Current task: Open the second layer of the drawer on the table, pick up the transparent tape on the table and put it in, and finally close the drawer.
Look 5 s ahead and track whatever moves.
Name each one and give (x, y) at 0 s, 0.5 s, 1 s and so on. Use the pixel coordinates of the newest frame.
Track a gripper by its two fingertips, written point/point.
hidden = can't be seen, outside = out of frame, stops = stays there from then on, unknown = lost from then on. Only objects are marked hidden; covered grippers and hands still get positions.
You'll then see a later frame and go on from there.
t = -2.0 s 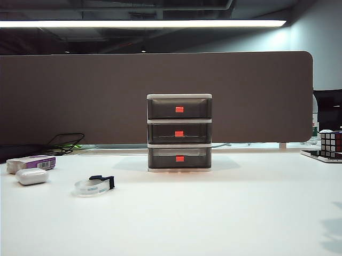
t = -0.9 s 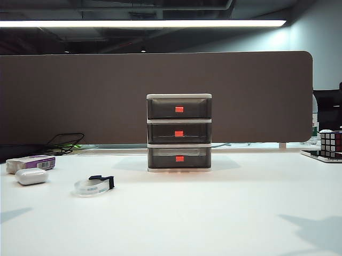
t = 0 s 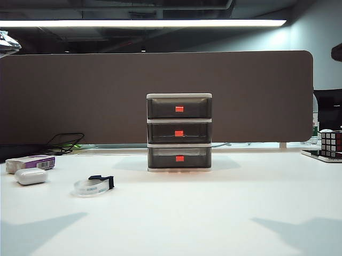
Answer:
robot's left gripper: (15, 45)/(15, 44) (56, 48)/(57, 47) (124, 107)/(138, 101) (149, 104)/(162, 97) (175, 117)/(188, 113) (171, 137)/(185, 135) (171, 142)/(189, 139) (170, 140)/(187, 137) (170, 137)/(187, 134) (170, 137)/(186, 133) (174, 136)/(190, 133)
robot's right gripper: (336, 49)/(336, 49) (323, 26)/(323, 26) (273, 57)/(273, 57) (247, 81)/(247, 81) (246, 75)/(246, 75) (221, 91)/(221, 91) (214, 79)/(214, 79) (214, 81)/(214, 81) stops

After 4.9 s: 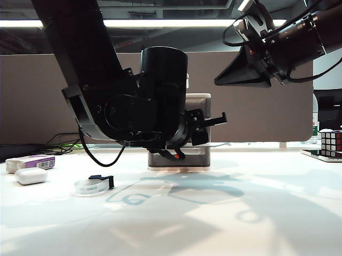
translucent gray drawer with red handle: (179, 133) (179, 133) (179, 133) (179, 133) (180, 133) (183, 133) (186, 133) stops
robot's left gripper: (176, 136)/(192, 133) (172, 136)/(187, 134) (179, 133)/(180, 133) (180, 133)/(180, 133) (182, 135)/(183, 135) (185, 135)/(186, 135) (190, 135)/(191, 135) (189, 135)/(190, 135) (179, 147)/(203, 145) (135, 128)/(151, 128) (77, 143)/(103, 144)
robot's right gripper: (214, 81)/(214, 81) (215, 82)/(215, 82) (215, 82)/(215, 82) (210, 104)/(210, 104) (198, 98)/(198, 98) (197, 96)/(197, 96) (193, 106)/(193, 106) (193, 103)/(193, 103) (193, 103)/(193, 103) (193, 106)/(193, 106) (192, 106)/(192, 106)

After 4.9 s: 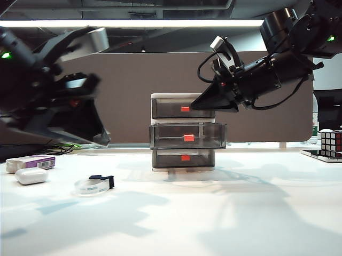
transparent tape roll with black cutter: (94, 186) (94, 186) (94, 186) (94, 186) (95, 186) (100, 187) (120, 127) (143, 84) (169, 103) (169, 107) (170, 131)
robot's left gripper: (88, 139)/(108, 140) (59, 150)/(87, 156) (75, 175)/(107, 179) (87, 184)/(122, 186) (94, 186)/(130, 186) (101, 187)/(119, 188) (108, 144)/(125, 144) (142, 81)/(157, 80) (172, 103)/(185, 102) (175, 104)/(192, 103) (178, 108)/(192, 107)

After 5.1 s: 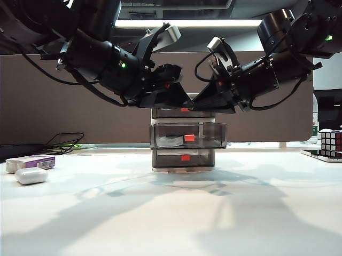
robot's left gripper: (178, 106)/(193, 105) (169, 79)/(171, 78) (174, 128)/(174, 128) (181, 132)/(181, 132) (181, 141)/(181, 141) (179, 134)/(179, 134) (171, 129)/(172, 129) (175, 121)/(176, 121) (90, 57)/(90, 57) (2, 37)/(2, 37) outside
robot's right gripper: (187, 107)/(187, 107) (184, 89)/(184, 89) (179, 65)/(179, 65) (178, 89)/(178, 89) (180, 92)/(180, 92) (180, 93)/(180, 93) (180, 93)/(180, 93) (180, 93)/(180, 93) (183, 88)/(183, 88) (217, 39)/(217, 39) (286, 63)/(286, 63)

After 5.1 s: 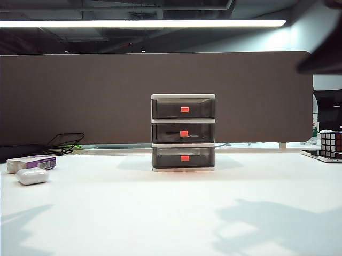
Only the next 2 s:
robot's right gripper: (299, 67)/(299, 67) outside outside outside outside

